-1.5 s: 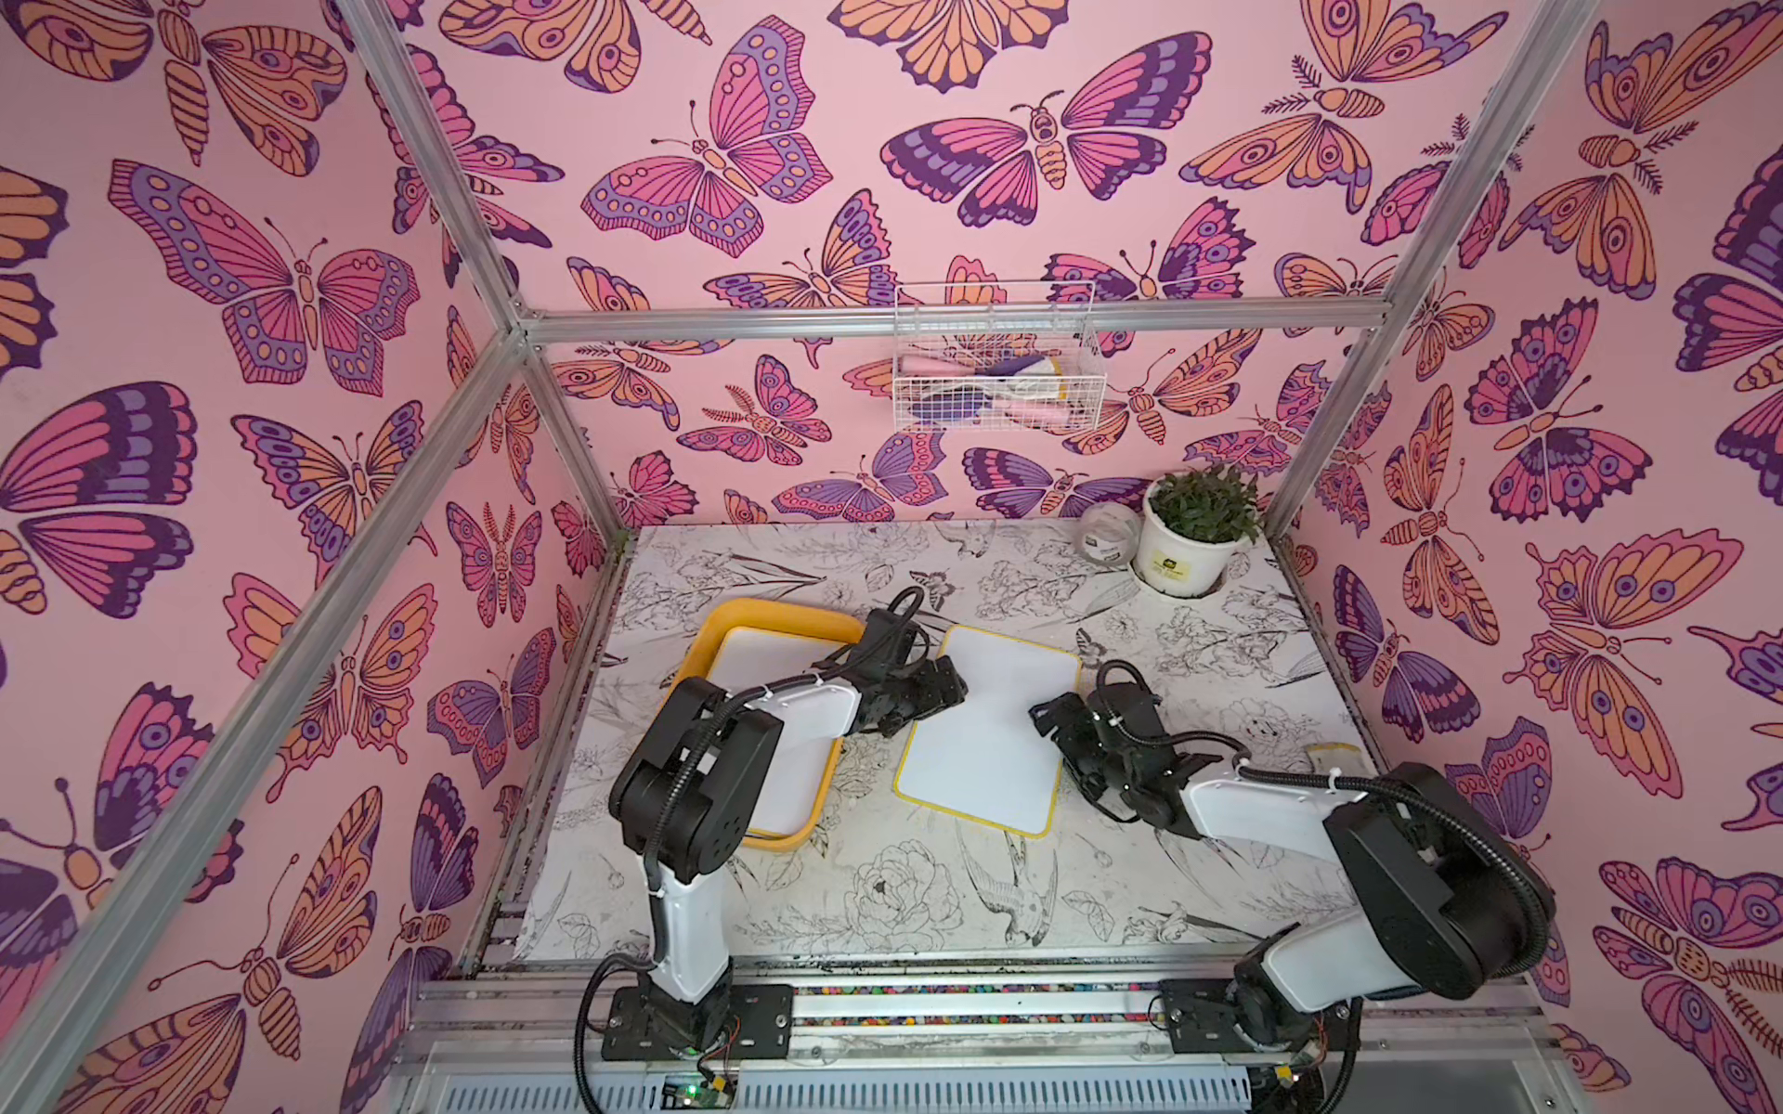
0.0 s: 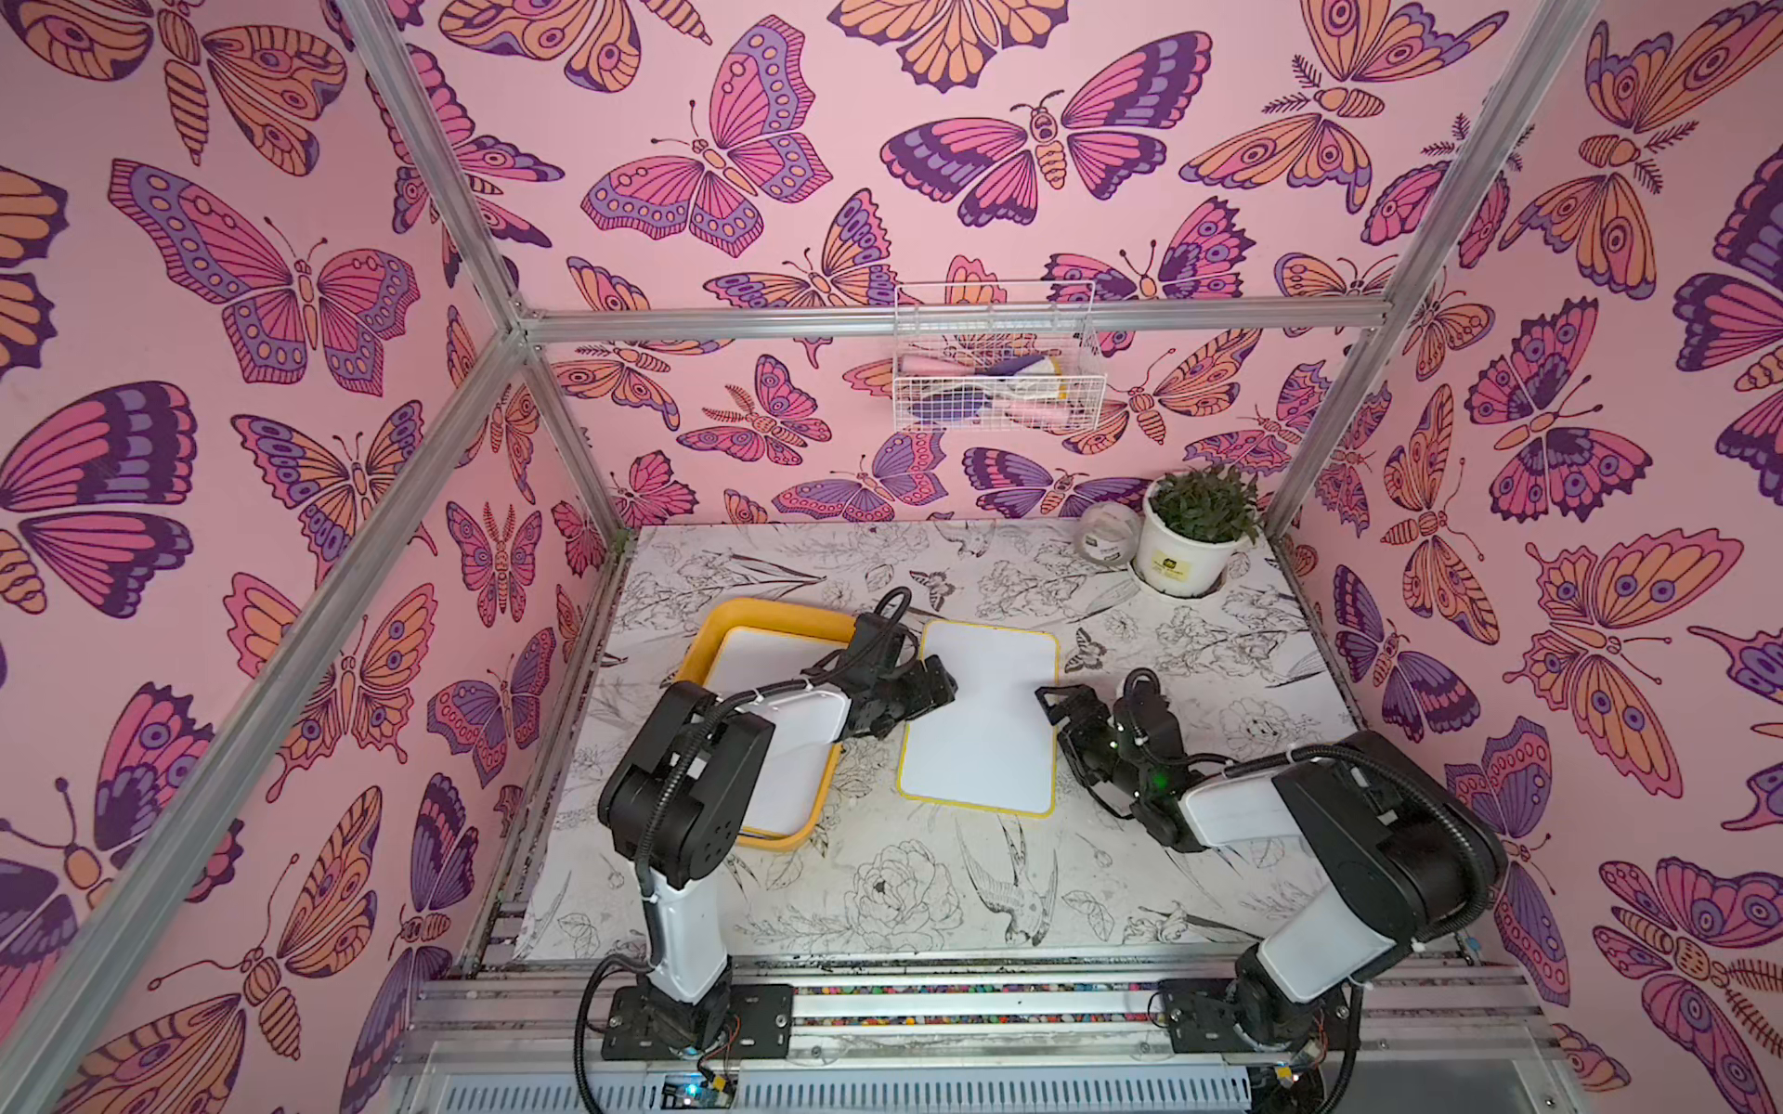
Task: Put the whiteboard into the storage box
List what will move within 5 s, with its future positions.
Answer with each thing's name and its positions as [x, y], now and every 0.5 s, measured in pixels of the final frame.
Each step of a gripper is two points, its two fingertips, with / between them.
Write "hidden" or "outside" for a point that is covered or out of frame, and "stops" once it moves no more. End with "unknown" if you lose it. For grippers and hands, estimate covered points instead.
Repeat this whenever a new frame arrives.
robot's right gripper: [1037, 694]/[1057, 738] [1049, 678]/[1053, 723] [1033, 684]/[1054, 729] [1033, 714]/[1083, 739] [1021, 721]/[1081, 726] [1005, 719]/[1066, 725] [998, 712]/[1058, 724] [1010, 678]/[1051, 710] [1029, 666]/[1051, 712] [1037, 659]/[1048, 709] [1019, 695]/[1037, 743]

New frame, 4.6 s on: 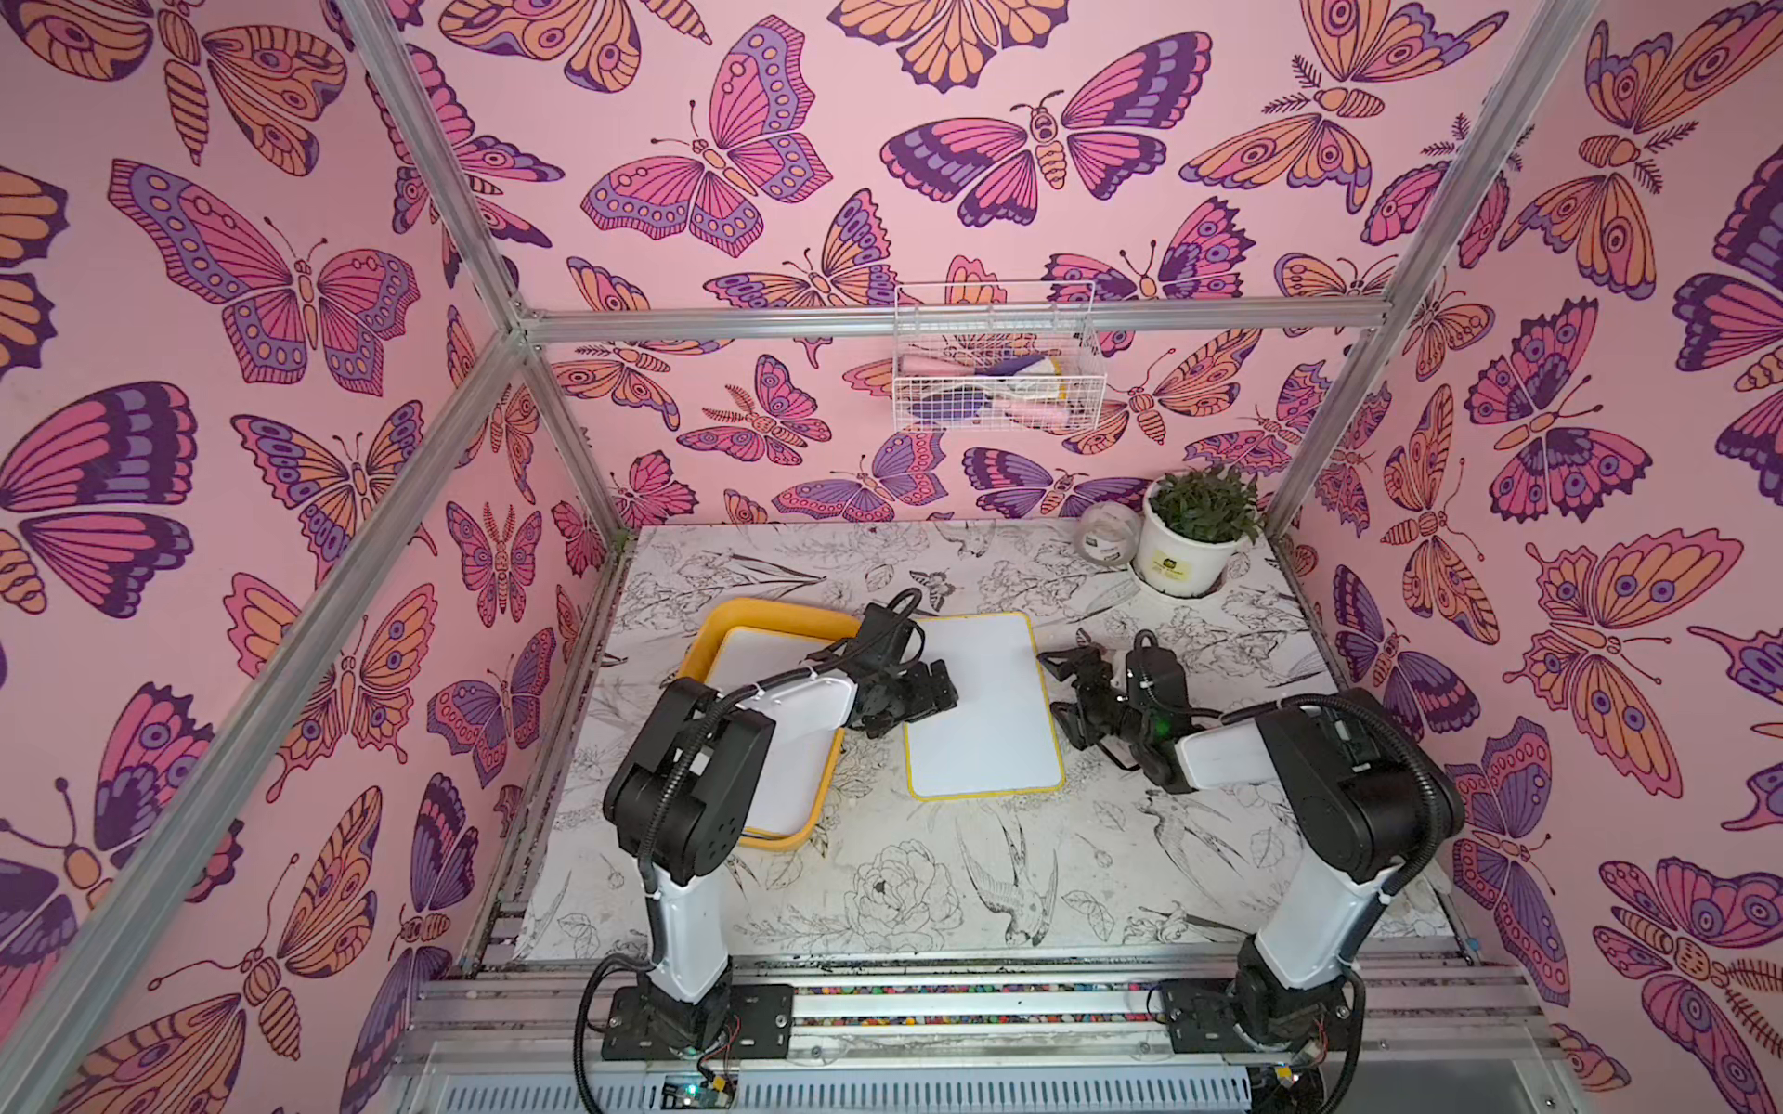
yellow-framed whiteboard: [975, 705] [988, 719] [993, 726] [992, 720] [992, 714] [994, 711] [1016, 683] [992, 656] [899, 643] [822, 654] [787, 682]
robot's left gripper: [904, 719]/[957, 698] [916, 721]/[967, 700] [916, 722]/[966, 700] [916, 722]/[967, 700] [916, 722]/[967, 700] [911, 736]/[964, 715] [890, 668]/[957, 659] [816, 615]/[894, 616] [737, 594]/[816, 584] [706, 602]/[778, 580] [701, 604]/[771, 580]
robot's right gripper: [1037, 659]/[1048, 709] [1018, 705]/[1039, 752] [1036, 718]/[1060, 756] [1043, 713]/[1057, 737] [1042, 711]/[1048, 722] [1045, 716]/[1047, 719] [1065, 690]/[1068, 692] [1062, 650]/[1065, 652] [944, 650]/[947, 652] [846, 667]/[850, 670] [811, 710]/[814, 713]

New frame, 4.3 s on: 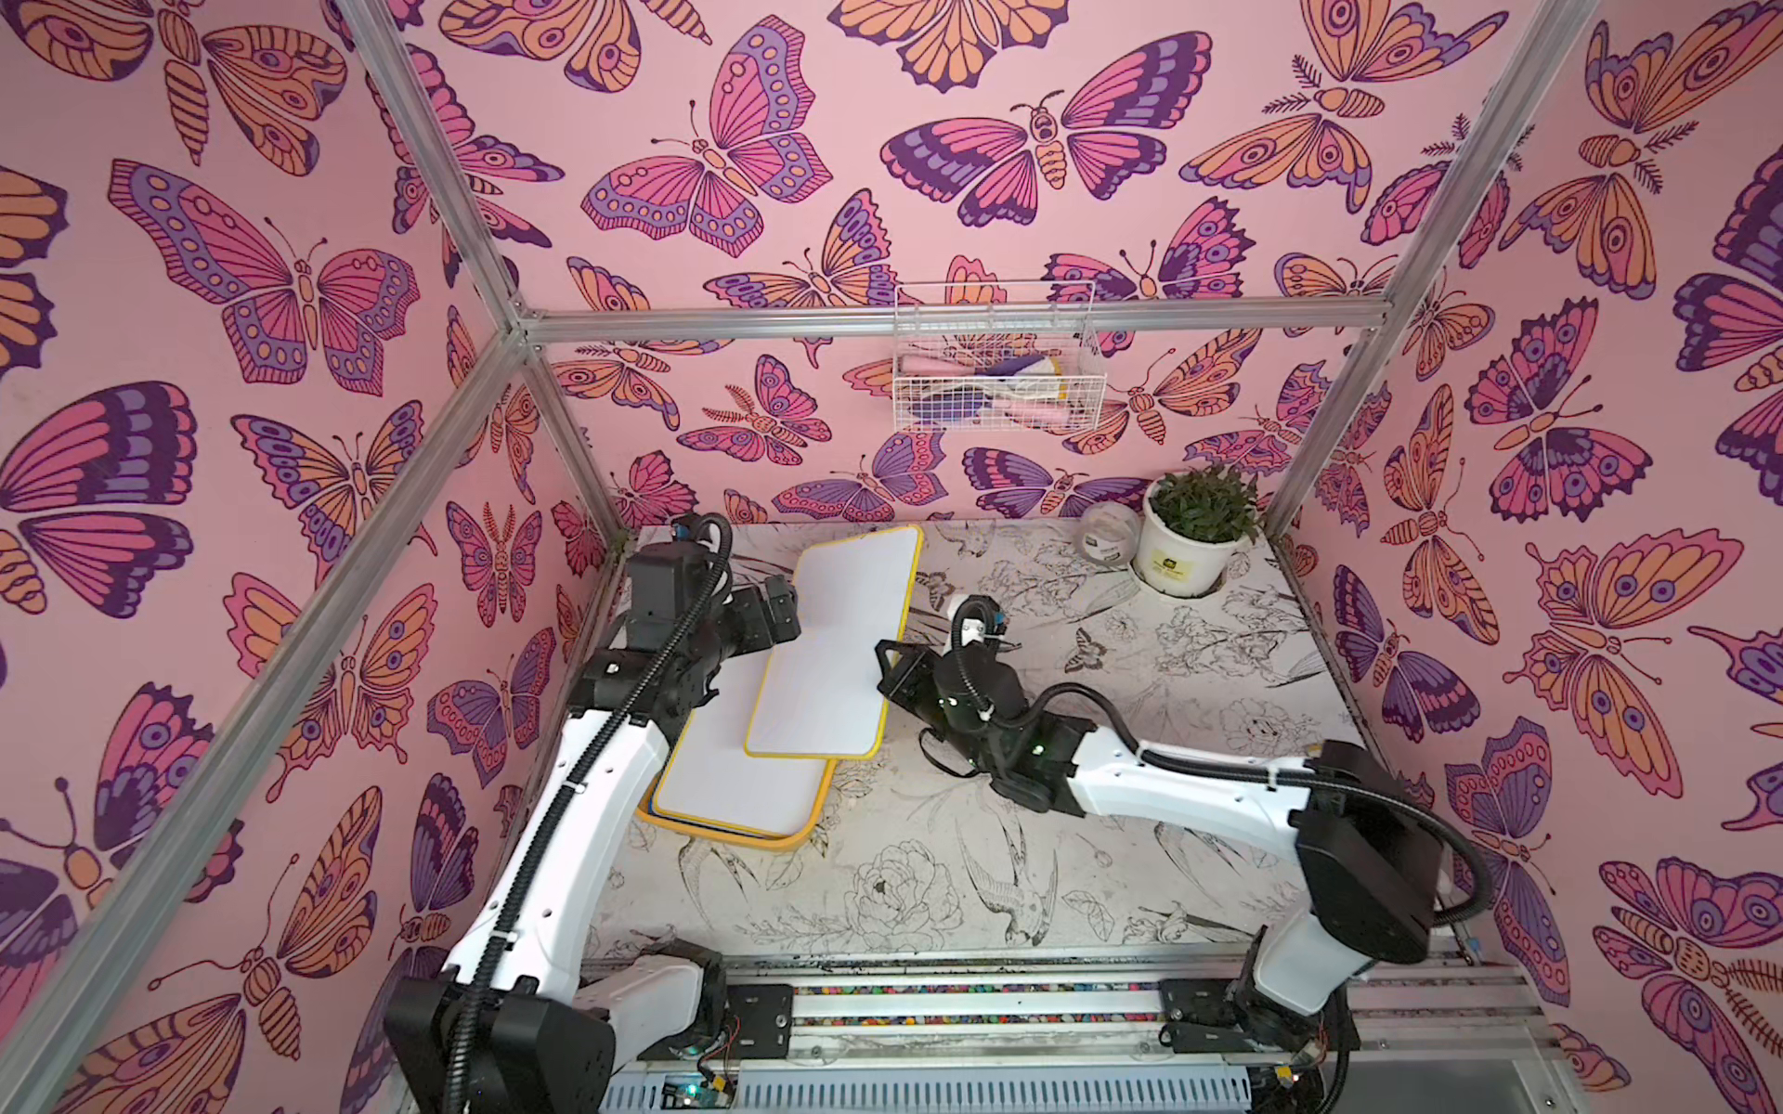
yellow-framed whiteboard: [836, 643] [801, 671] [766, 698] [751, 716] [755, 722] [755, 728] [755, 730] [755, 731] [753, 725] [749, 709] [750, 701]
robot's right gripper: [879, 643]/[882, 646] [821, 705]/[824, 708] [799, 710]/[803, 714] [775, 689]/[792, 705] [784, 704]/[821, 733] [809, 703]/[859, 727] [841, 713]/[880, 722] [834, 719]/[848, 721] [837, 694]/[843, 695] [824, 656]/[838, 658] [874, 582]/[941, 588]

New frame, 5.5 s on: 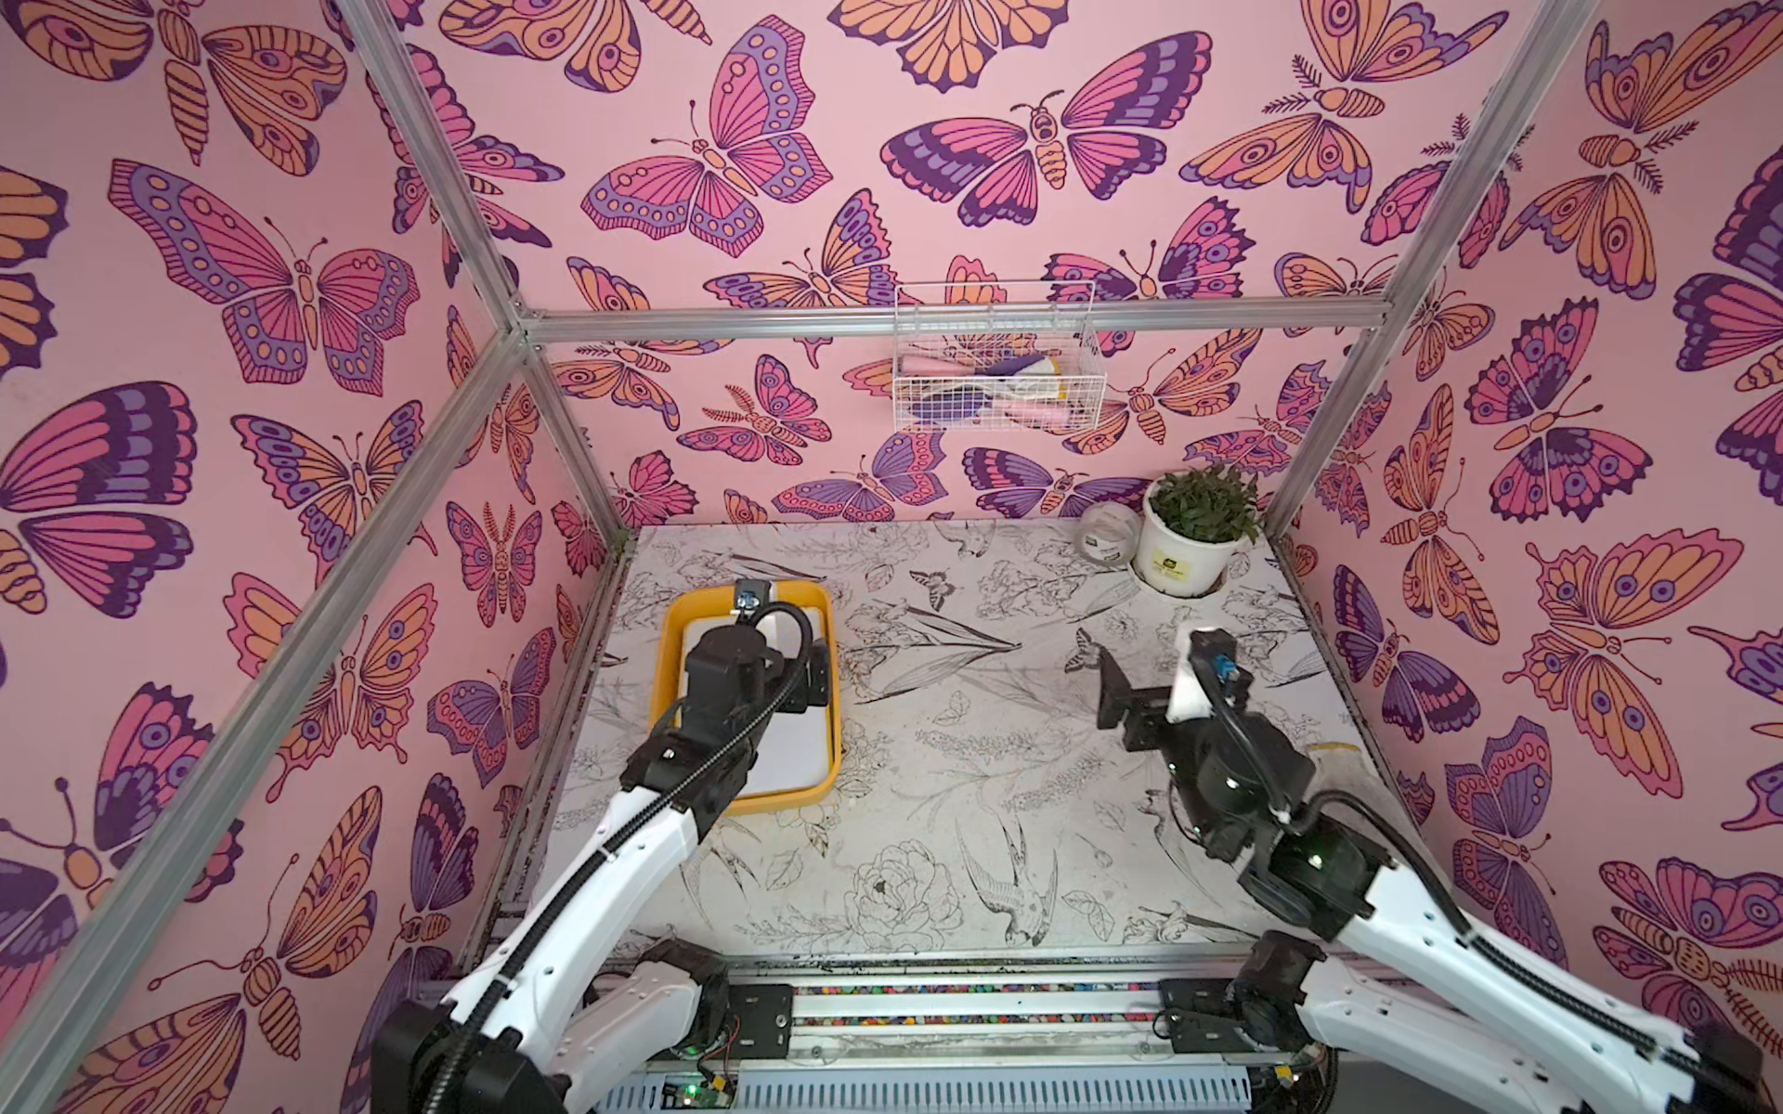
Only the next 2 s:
robot's left gripper: [739, 637]/[816, 641] [716, 661]/[790, 663] [674, 696]/[743, 687] stops
robot's right gripper: [1104, 651]/[1191, 643] [1196, 694]/[1284, 708] [1211, 696]/[1290, 717] [1172, 691]/[1245, 702] [1165, 666]/[1234, 674]

